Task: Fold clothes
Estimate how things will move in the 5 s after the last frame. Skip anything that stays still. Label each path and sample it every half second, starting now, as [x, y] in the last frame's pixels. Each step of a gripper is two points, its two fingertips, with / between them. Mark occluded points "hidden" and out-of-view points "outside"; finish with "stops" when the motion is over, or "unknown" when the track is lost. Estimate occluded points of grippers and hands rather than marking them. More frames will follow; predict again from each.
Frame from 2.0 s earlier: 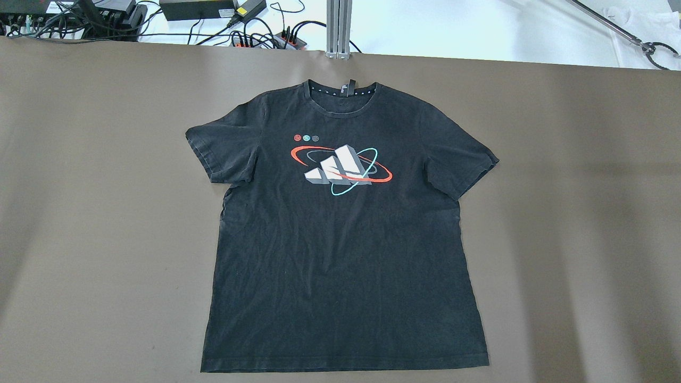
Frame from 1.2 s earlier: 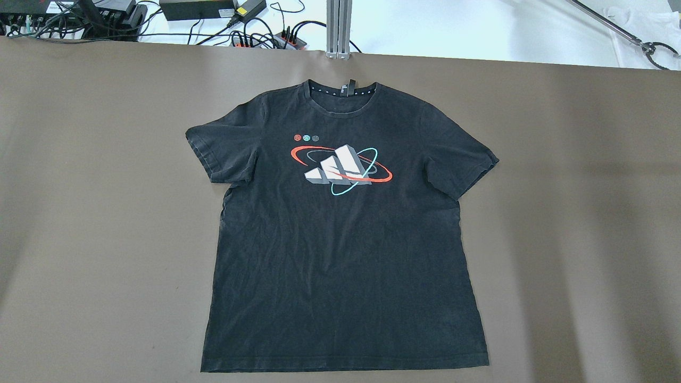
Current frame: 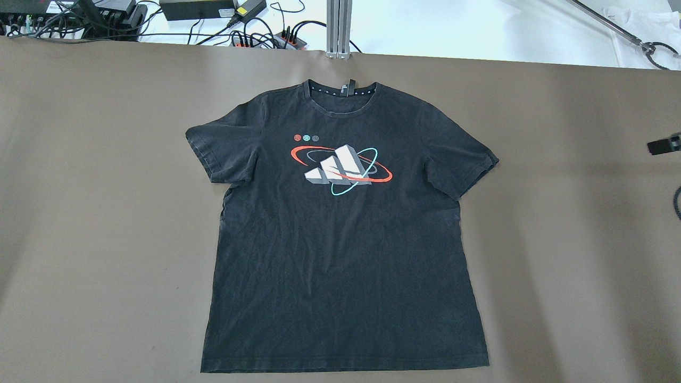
robot's right gripper: [645, 144]/outside [525, 146]/[561, 147] [495, 149]/[524, 152] [492, 154]/[512, 156] [487, 155]/[507, 157] [491, 156]/[499, 157] [484, 150]/[484, 150] [444, 145]/[444, 145] [409, 144]/[410, 144] [401, 145]/[402, 145] [384, 148]/[407, 152]

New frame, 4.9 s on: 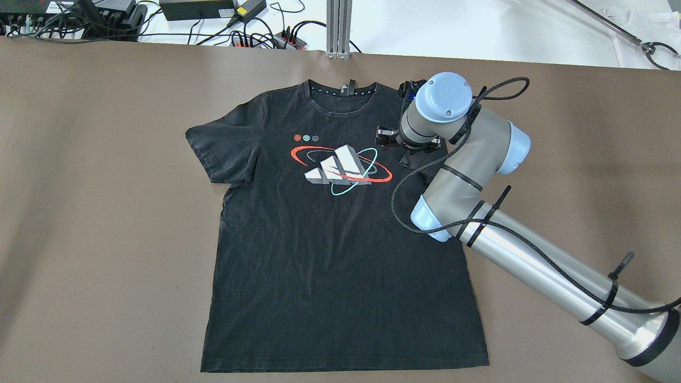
robot's left gripper: outside [47, 108]/[78, 118] [127, 124]/[146, 130] [164, 134]/[175, 137] [180, 132]/[191, 135] [185, 133]/[193, 135] [194, 132]/[194, 132] [226, 121]/[226, 121] [279, 128]/[279, 128] [283, 128]/[284, 128] [274, 134]/[291, 133]
robot's right gripper: [387, 149]/[405, 152] [382, 148]/[416, 154] [386, 151]/[421, 156] [386, 151]/[421, 156] [386, 151]/[421, 156] [387, 152]/[422, 158] [388, 153]/[423, 159] [388, 153]/[423, 158] [389, 154]/[424, 159] [389, 154]/[424, 159] [385, 160]/[419, 165]

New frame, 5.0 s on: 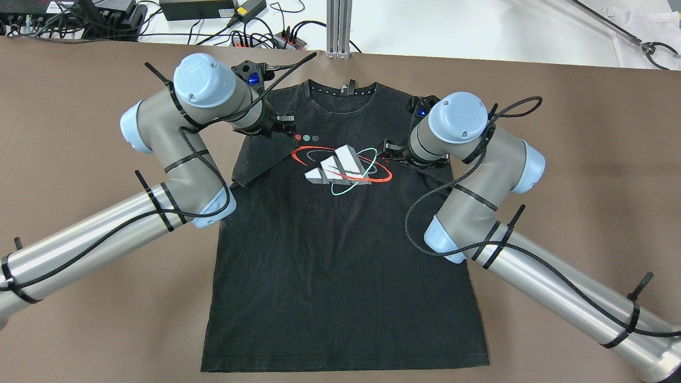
robot's left gripper: [271, 136]/[291, 134] [225, 188]/[261, 185] [202, 228]/[242, 221] [189, 233]/[229, 226] [186, 234]/[226, 227] [186, 233]/[226, 226] [175, 269]/[215, 257] [178, 354]/[205, 345] [194, 363]/[215, 357] [197, 366]/[214, 361] [206, 368]/[207, 367]
robot's right gripper: [384, 160]/[418, 167] [384, 196]/[419, 206] [424, 291]/[459, 306] [471, 357]/[498, 369] [472, 360]/[495, 370] [477, 360]/[492, 366] [476, 362]/[477, 363] stops

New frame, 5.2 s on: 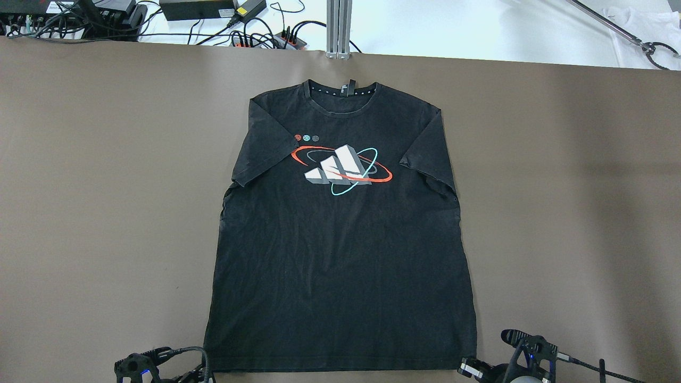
black printed t-shirt: [343, 233] [336, 237] [330, 244] [331, 238] [333, 204] [335, 184] [336, 172] [336, 166] [335, 163] stops
robot's left gripper: [206, 367]/[206, 367] [190, 368]/[190, 368] [179, 365]/[180, 365] [205, 310]/[205, 310] [216, 222]/[216, 222] [200, 165]/[201, 165] [195, 137]/[196, 136] [201, 113]/[201, 113] [214, 100]/[215, 100] [224, 95]/[224, 95] [219, 94]/[225, 92]
robot's right gripper: [472, 363]/[473, 363] [459, 367]/[460, 368] outside [438, 355]/[439, 356] [445, 248]/[445, 248] [464, 179]/[465, 179] [467, 136]/[468, 136] [472, 121]/[473, 121] [463, 122]/[463, 122] [458, 124]/[458, 124] [441, 115]/[457, 120]

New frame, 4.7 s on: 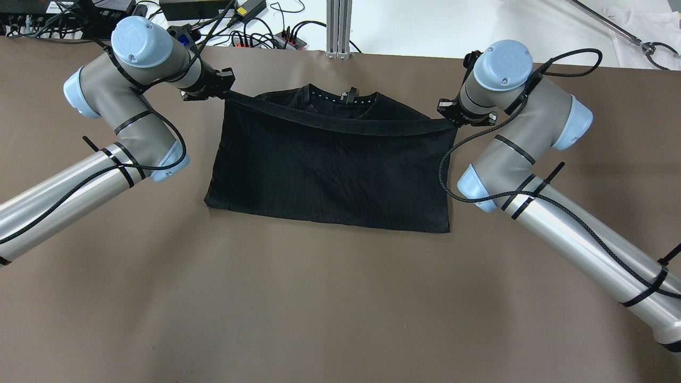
black printed t-shirt: [333, 161] [333, 162] [333, 162] [333, 162] [333, 162] [333, 162] [334, 171] [344, 208] [354, 245] [361, 269] [361, 269]
robot's left gripper: [223, 95]/[225, 95] [213, 96]/[229, 89] [210, 97]/[231, 88] [213, 98]/[234, 89] [216, 96]/[237, 87] [216, 96]/[238, 87] [216, 96]/[237, 87] [217, 95]/[238, 86] [219, 98]/[241, 87] [206, 150]/[229, 137] [216, 217]/[239, 204]
robot's right gripper: [455, 123]/[457, 123] [435, 111]/[454, 118] [431, 161]/[456, 172] [432, 203]/[458, 214] [432, 221]/[456, 231] [438, 224]/[445, 227] [435, 243]/[436, 244] [433, 337]/[434, 338] outside [402, 370]/outside [395, 323]/[434, 340]

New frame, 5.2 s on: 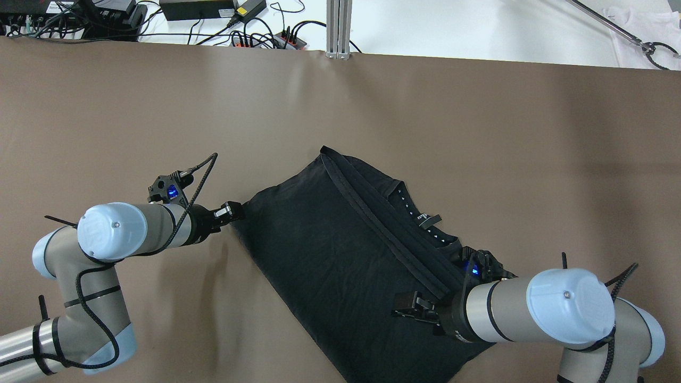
black printed t-shirt: [361, 269] [361, 269] [361, 268] [347, 251] [330, 231] [327, 219] [324, 206] stops
robot's left gripper: [220, 227]/[243, 215] [230, 235]/[248, 225] [234, 223]/[238, 221] [224, 199]/[224, 199] [242, 134]/[242, 134] [285, 84]/[286, 84] [289, 82]/[295, 79] [268, 94]/[295, 81] [265, 96]/[296, 80] [266, 99]/[297, 83] [268, 101]/[298, 86]
robot's right gripper: [394, 314]/[433, 331] [393, 292]/[430, 310] [393, 291]/[430, 308] [394, 290]/[430, 307] [389, 281]/[425, 299] [386, 278]/[423, 296] [378, 274]/[414, 291] [357, 272]/[394, 284] [361, 296]/[375, 294] [360, 302]/[371, 299] [365, 301]/[368, 300]

